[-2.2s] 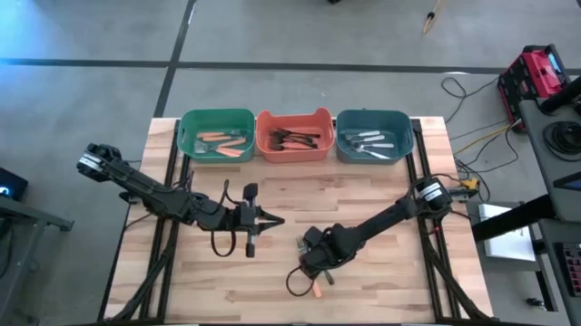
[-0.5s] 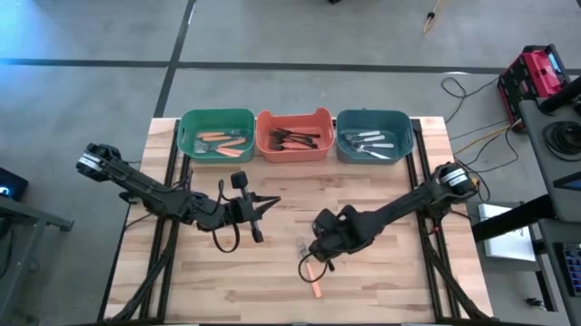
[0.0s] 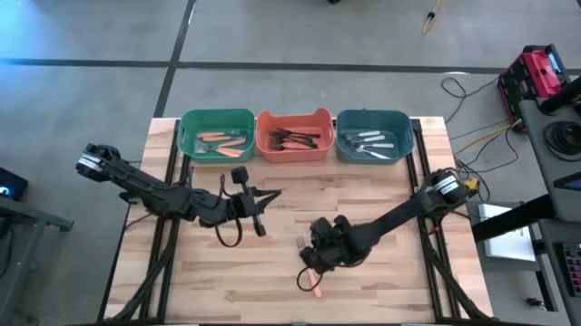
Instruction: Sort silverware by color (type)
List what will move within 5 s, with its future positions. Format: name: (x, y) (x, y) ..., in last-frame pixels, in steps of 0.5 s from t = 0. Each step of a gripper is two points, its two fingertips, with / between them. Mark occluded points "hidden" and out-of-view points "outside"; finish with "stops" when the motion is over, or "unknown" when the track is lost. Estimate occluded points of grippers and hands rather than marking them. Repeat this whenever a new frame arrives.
black fork: (323, 254) (323, 254) (323, 254) (323, 253) (323, 252) (324, 249) (323, 241) (322, 224) (326, 201) (325, 201) (338, 194)
robot's left gripper: (281, 191)/(281, 191) (281, 191)/(281, 191) (281, 191)/(281, 191) (281, 191)/(281, 191) (281, 191)/(281, 191) (281, 190)/(281, 190) (281, 190)/(281, 190) (281, 190)/(281, 190) (282, 180)/(282, 180) (277, 165)/(277, 165) (277, 159)/(277, 159)
robot's right gripper: (312, 237)/(313, 236) (309, 241)/(317, 234) (314, 241)/(323, 234) (316, 242)/(324, 236) (319, 239)/(320, 239) (318, 236)/(318, 236) (315, 230)/(316, 230) (310, 221)/(310, 220) (314, 197)/(314, 197) (311, 199)/(311, 199) (321, 191)/(321, 191)

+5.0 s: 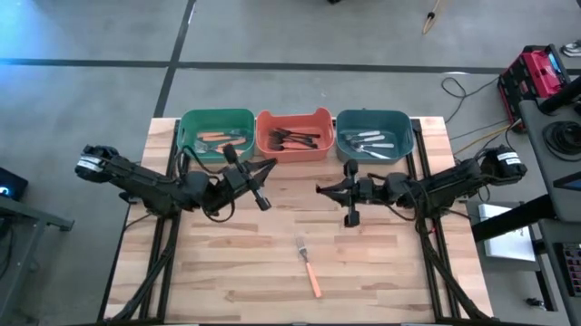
black fork: (338, 194) (332, 180) (325, 166) (323, 155) (322, 145) (318, 137) (304, 139) (296, 137) stops
robot's left gripper: (277, 159)/(277, 159) (274, 136)/(274, 136) (273, 133)/(273, 133) (272, 130)/(272, 130) (270, 122)/(270, 122) (269, 124)/(269, 124) (267, 129)/(267, 129) (258, 125)/(258, 125) (240, 125)/(240, 125) stops
robot's right gripper: (321, 191)/(321, 191) (312, 162)/(312, 161) (310, 160)/(310, 159) (307, 151)/(307, 151) (311, 130)/(311, 130) (310, 132)/(310, 132) (311, 124)/(311, 124) (292, 117)/(292, 117) (284, 122)/(284, 122) (288, 131)/(288, 130) (290, 128)/(290, 128)

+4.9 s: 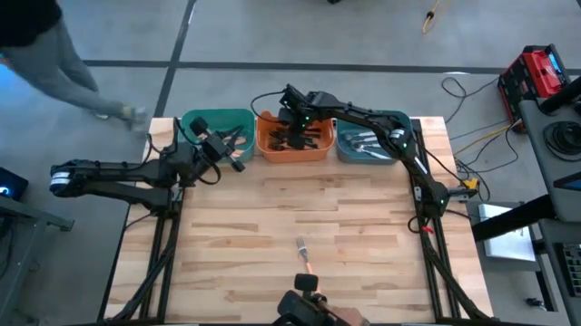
robot's right gripper: (291, 129)/(291, 129) (287, 127)/(287, 127) (284, 131)/(284, 131) (285, 131)/(285, 130) (289, 133)/(289, 133) (289, 134)/(289, 134) (288, 135)/(288, 135) (287, 136)/(287, 136) (286, 135)/(286, 135) (283, 131)/(284, 127) (281, 122)/(283, 118)

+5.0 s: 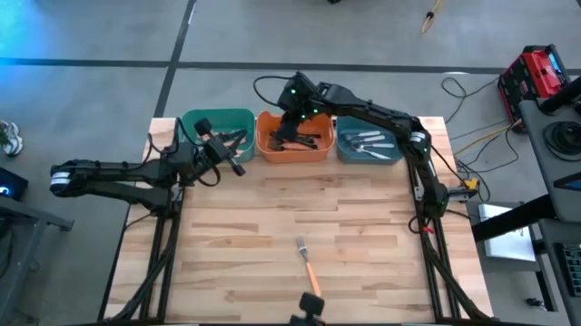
robot's left gripper: (247, 130)/(247, 130) (247, 132)/(247, 132) (249, 150)/(249, 150) (237, 167)/(237, 167) (234, 171)/(234, 171) stops
robot's right gripper: (281, 122)/(283, 118) (273, 150)/(274, 146) (274, 194)/(276, 190) (292, 246)/(295, 244) (297, 263)/(303, 261) (303, 264)/(309, 260) (297, 265)/(305, 259) (299, 264)/(308, 259) (303, 266)/(312, 261) (305, 265)/(306, 264) (301, 261)/(301, 260)

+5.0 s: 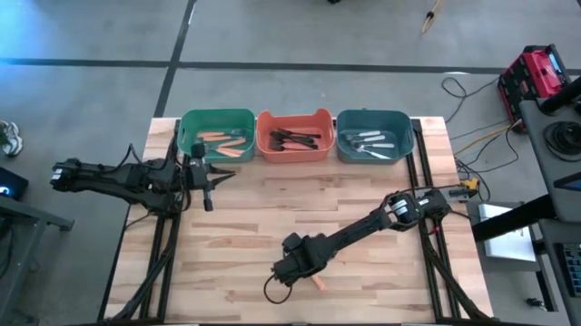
orange-handled fork: (307, 263) (300, 231) (298, 206) (297, 181) (293, 166) (292, 162) (292, 162) (292, 162) (292, 161) (291, 160) (265, 145)
robot's left gripper: (235, 173)/(235, 173) (236, 187)/(236, 187) (239, 185)/(239, 185) (254, 181)/(254, 181) (260, 156)/(263, 163) (270, 147)/(278, 161) (273, 142)/(281, 153) (278, 147)/(279, 149) (278, 147)/(278, 147) (277, 147)/(277, 147) (257, 129)/(257, 129)
robot's right gripper: (301, 261)/(301, 260) (296, 223)/(297, 222) (292, 187)/(292, 186) (288, 167)/(288, 166) (286, 156)/(287, 155) (286, 153)/(287, 152) stops

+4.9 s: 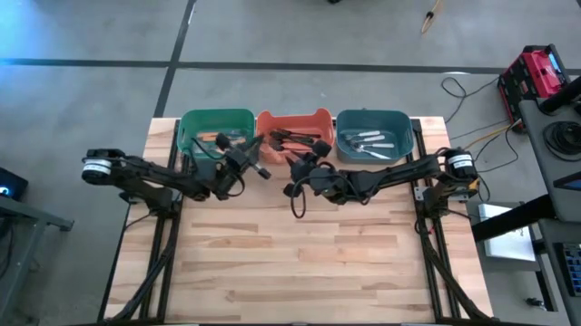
orange-handled fork: (274, 150) (228, 125) (216, 123) (223, 126) (225, 128) (223, 130) stops
robot's left gripper: (265, 136)/(265, 136) (226, 104)/(226, 104) (213, 93)/(213, 93) (219, 95)/(219, 95) (212, 99)/(212, 99) (225, 103)/(225, 103) (254, 151)/(254, 151) (249, 169)/(249, 169) (235, 178)/(235, 178) (229, 179)/(229, 179) (227, 181)/(227, 181)
robot's right gripper: (287, 156)/(290, 151) (289, 152)/(292, 147) (289, 153)/(293, 148) (291, 152)/(294, 147) (293, 151)/(296, 146) (293, 151)/(297, 146) (293, 164)/(295, 159) (307, 161)/(308, 158) (337, 157)/(338, 154) (360, 156)/(362, 153) (375, 156)/(377, 153)

